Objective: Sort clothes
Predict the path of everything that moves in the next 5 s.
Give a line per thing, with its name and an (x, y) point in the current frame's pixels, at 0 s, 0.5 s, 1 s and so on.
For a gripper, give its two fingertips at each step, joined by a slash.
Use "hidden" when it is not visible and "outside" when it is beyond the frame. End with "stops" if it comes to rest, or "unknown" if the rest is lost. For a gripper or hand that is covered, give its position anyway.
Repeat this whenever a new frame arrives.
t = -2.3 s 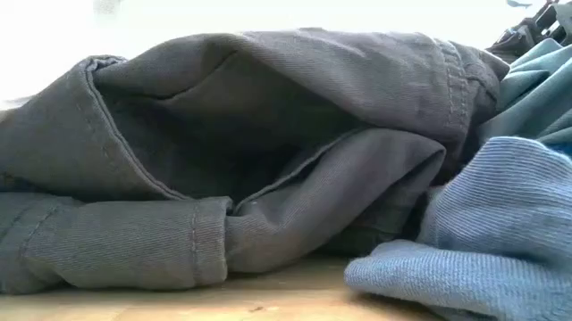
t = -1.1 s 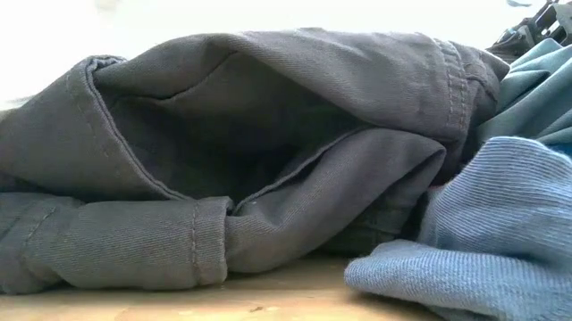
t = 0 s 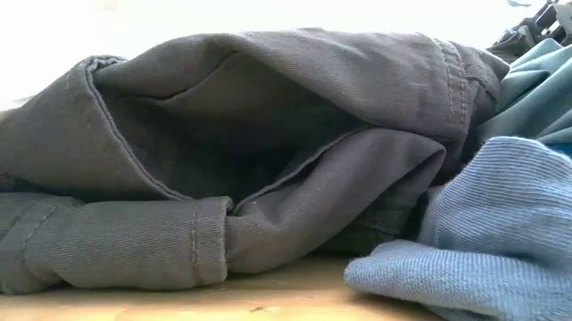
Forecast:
right gripper: (469, 67)/(469, 62) (469, 67)/(469, 62) (469, 67)/(469, 62) (469, 67)/(469, 62) (469, 67)/(469, 62) (469, 67)/(469, 62) (469, 67)/(469, 62) (469, 67)/(469, 62) (469, 67)/(469, 62) (458, 59)/(458, 55) (448, 38)/(449, 35)

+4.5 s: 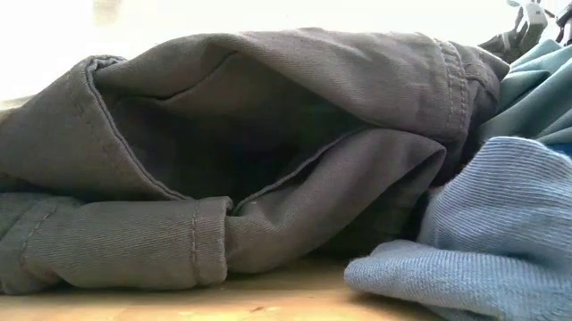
right gripper: (458, 58)/(458, 54) (448, 36)/(448, 33) (430, 17)/(431, 15) (394, 12)/(395, 10) (368, 15)/(370, 14) (360, 10)/(361, 5) (388, 19)/(387, 3) (416, 29)/(413, 0) (418, 32)/(417, 0) (416, 34)/(412, 1) (418, 39)/(396, 2)

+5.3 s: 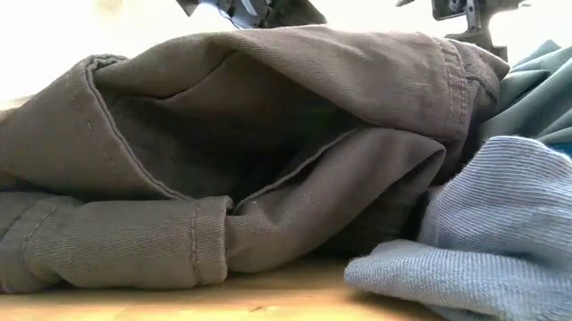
left gripper: (188, 16)/(189, 16) (218, 19)/(221, 19) (225, 26)/(228, 26) (225, 21)/(228, 21) (273, 12)/(276, 12) outside outside outside outside outside outside
right gripper: (422, 41)/(396, 5) (434, 29)/(430, 21) (439, 37)/(440, 35) (443, 45)/(440, 13) (449, 48)/(441, 21) (449, 48)/(439, 22) (450, 48)/(437, 25) (451, 49)/(435, 27) (452, 49)/(433, 30) (451, 49)/(431, 31) (443, 46)/(429, 21)

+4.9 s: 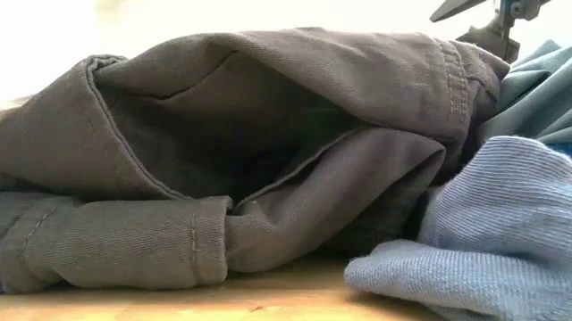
right gripper: (443, 46)/(430, 21) (442, 46)/(425, 21) (445, 48)/(423, 26) (447, 50)/(422, 30) (442, 48)/(416, 27) (442, 48)/(416, 27) (442, 48)/(416, 27) (442, 48)/(417, 25) (442, 48)/(419, 22) (441, 47)/(421, 18) (440, 45)/(425, 12)

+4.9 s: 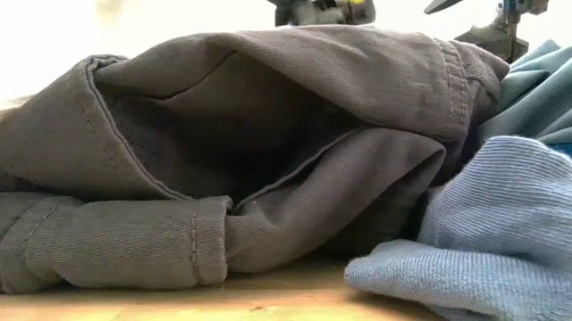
right gripper: (440, 45)/(425, 12) (440, 45)/(425, 12) (443, 47)/(426, 16) (444, 47)/(426, 19) (445, 47)/(426, 19) (446, 48)/(424, 22) (447, 49)/(423, 25) (445, 48)/(421, 23) (444, 48)/(420, 23) (446, 50)/(418, 27) (451, 53)/(417, 31)

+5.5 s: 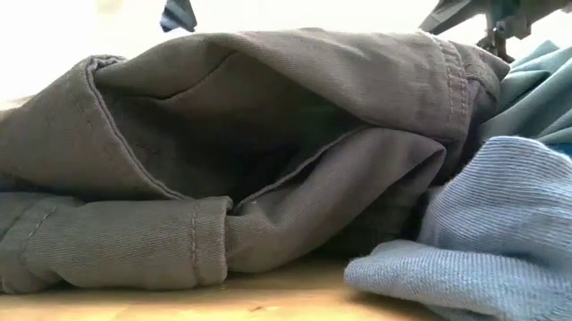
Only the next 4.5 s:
beige garment: (63, 111) (63, 111) (63, 111) (63, 100) (66, 79) (73, 58) (77, 58) (80, 58) (71, 69) (63, 80)
left gripper: (165, 31)/(193, 31) (156, 37)/(161, 31) (156, 42)/(159, 40) outside outside outside outside outside outside outside
right gripper: (456, 57)/(416, 34) (443, 46)/(434, 9) (421, 29)/(425, 0) outside outside outside outside outside outside outside

